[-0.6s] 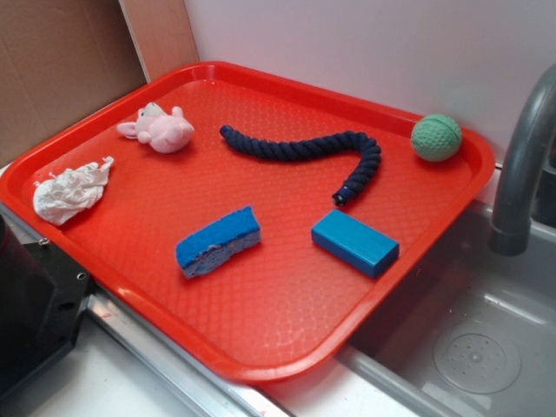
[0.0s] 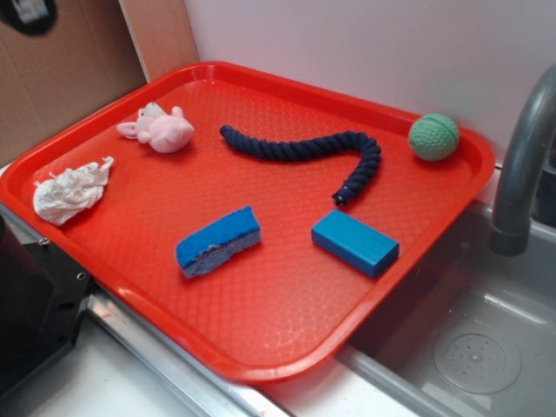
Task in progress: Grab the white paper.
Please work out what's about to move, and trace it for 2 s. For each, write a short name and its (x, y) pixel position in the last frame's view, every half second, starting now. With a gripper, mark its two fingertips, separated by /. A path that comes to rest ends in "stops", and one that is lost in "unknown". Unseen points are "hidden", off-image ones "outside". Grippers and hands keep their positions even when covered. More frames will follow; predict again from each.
crumpled white paper: (71, 191) (71, 191) (71, 191) (71, 190) (61, 184)
robot's right gripper: outside/(35, 27) (19, 83)/(50, 108) (58, 160)/(82, 183) (70, 187)/(92, 219) (77, 195)/(86, 211)

